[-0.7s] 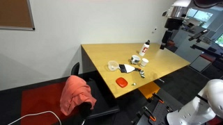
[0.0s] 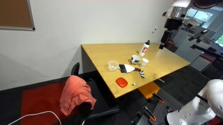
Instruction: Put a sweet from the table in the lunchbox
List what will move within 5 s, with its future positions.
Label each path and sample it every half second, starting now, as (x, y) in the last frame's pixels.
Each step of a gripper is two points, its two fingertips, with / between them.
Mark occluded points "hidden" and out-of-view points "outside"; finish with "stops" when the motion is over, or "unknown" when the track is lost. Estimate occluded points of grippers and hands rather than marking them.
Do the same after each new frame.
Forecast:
gripper: (163, 46)/(161, 49) (161, 48)/(155, 49) (158, 56)/(152, 57) (156, 67)/(150, 68) (157, 68)/(150, 70) (153, 71)/(146, 72) (148, 76)/(140, 76) (145, 80)/(137, 79) (142, 82)/(134, 81) (141, 84)/(133, 82) (138, 85)/(133, 84)

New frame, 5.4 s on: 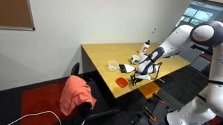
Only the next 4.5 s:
small green and white wrapped sweet: (134, 84) (133, 80) (132, 69) (129, 64) (128, 62) (123, 59) (117, 60) (115, 63) (114, 65) (113, 68)
gripper: (135, 84)/(133, 83) (135, 80)/(133, 79) (133, 68)/(132, 67) (130, 63)/(129, 62) (129, 62)/(128, 62) (125, 58)/(124, 57) (118, 59)/(116, 59) (114, 62)/(113, 61) (115, 62)/(112, 61) (117, 62)/(110, 59)

